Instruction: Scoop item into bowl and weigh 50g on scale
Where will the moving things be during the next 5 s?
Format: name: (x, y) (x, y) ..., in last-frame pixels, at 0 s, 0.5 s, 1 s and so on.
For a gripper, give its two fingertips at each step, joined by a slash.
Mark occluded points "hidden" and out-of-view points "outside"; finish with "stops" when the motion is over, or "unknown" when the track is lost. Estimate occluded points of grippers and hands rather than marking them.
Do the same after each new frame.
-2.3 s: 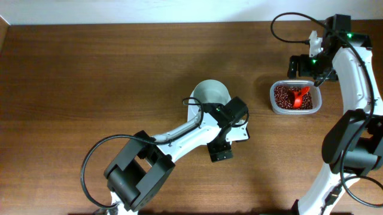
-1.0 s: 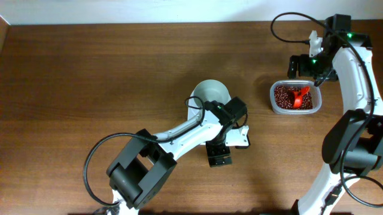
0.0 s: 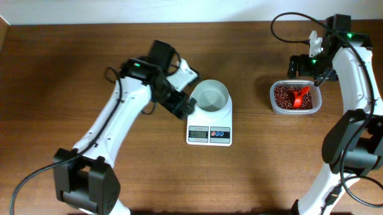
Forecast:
robot's left gripper: (174, 96)/(195, 112) (144, 94)/(171, 104) (141, 95)/(168, 104) (141, 94)/(169, 103) (143, 81)/(170, 91) (144, 78)/(171, 89) (144, 74)/(171, 85) (144, 75)/(171, 86) (154, 98)/(180, 111) (177, 138)/(197, 158) (178, 129)/(194, 151)

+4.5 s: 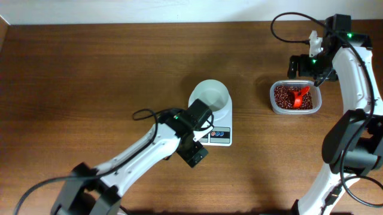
robot's left gripper: (177, 138)/(197, 158) (178, 129)/(194, 151) (178, 136)/(191, 158) (178, 137)/(191, 159) (179, 131)/(193, 154) stops
robot's right gripper: (289, 74)/(316, 76) (289, 74)/(316, 76) (289, 74)/(316, 76) (289, 74)/(316, 75) (290, 76)/(318, 79) (294, 92)/(307, 95) (297, 94)/(299, 95) (299, 92)/(300, 92) (292, 92)/(292, 92) (296, 96)/(296, 96) (303, 100)/(303, 100)

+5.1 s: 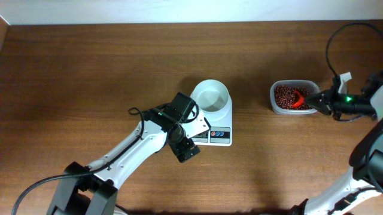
red measuring scoop: (299, 99) (306, 98) (303, 98) (297, 95) (292, 91) (253, 81) (228, 86) (223, 91) hidden hidden (282, 73)
robot's right gripper: (305, 100)/(305, 100) (315, 99)/(315, 99) (315, 100)/(315, 100) (316, 99)/(316, 99) (304, 92)/(304, 92) (268, 76)/(268, 76) (234, 89)/(234, 89) (228, 84)/(228, 84) (222, 86)/(222, 86) (215, 86)/(215, 86) (257, 74)/(257, 74)

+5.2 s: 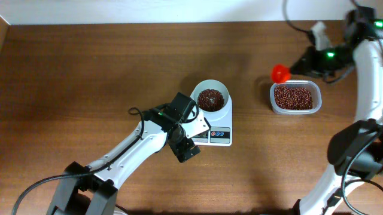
red measuring scoop: (282, 73) (300, 89) (296, 97) (299, 95) (304, 92) (305, 88) (272, 88) (229, 91) (225, 89) (224, 88) (223, 86)
robot's right gripper: (288, 70)/(288, 70) (309, 92)/(309, 92) (296, 97)/(296, 97) (311, 95)/(311, 95) (313, 94)/(313, 94) (319, 90)/(319, 91) (278, 85)/(278, 85) (240, 88)/(240, 88) (234, 85)/(234, 85) (230, 85)/(230, 85) (230, 82)/(230, 82)

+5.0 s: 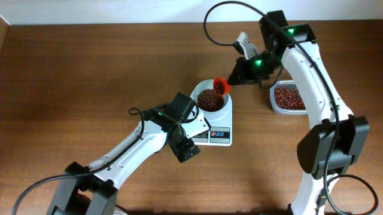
red measuring scoop: (223, 86) (220, 84) (220, 84) (218, 90) (217, 89) (218, 85) (226, 80) (242, 72) (305, 96) (279, 86) (254, 77)
robot's right gripper: (230, 82)/(230, 82) (229, 80)/(229, 80) (228, 81)/(228, 81) (221, 88)/(222, 88) (220, 86)/(220, 86) (228, 79)/(228, 79) (227, 79)/(227, 79) (254, 69)/(254, 69) (310, 91)/(310, 91) (296, 84)/(297, 84) (293, 82)/(293, 82)

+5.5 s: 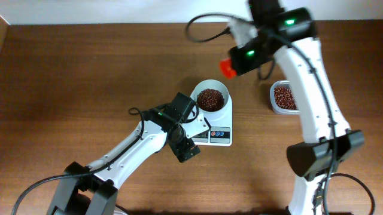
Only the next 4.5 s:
red measuring scoop: (229, 67) (213, 86) (210, 96) (211, 95) (215, 86) (218, 81) (221, 82) stops
robot's right gripper: (235, 65)/(235, 65) (217, 87)/(217, 87) (215, 97)/(216, 97) (209, 100)/(209, 100) (225, 83)/(225, 83) (231, 75)/(231, 75) (230, 79)/(230, 79) (227, 79)/(227, 79) stops

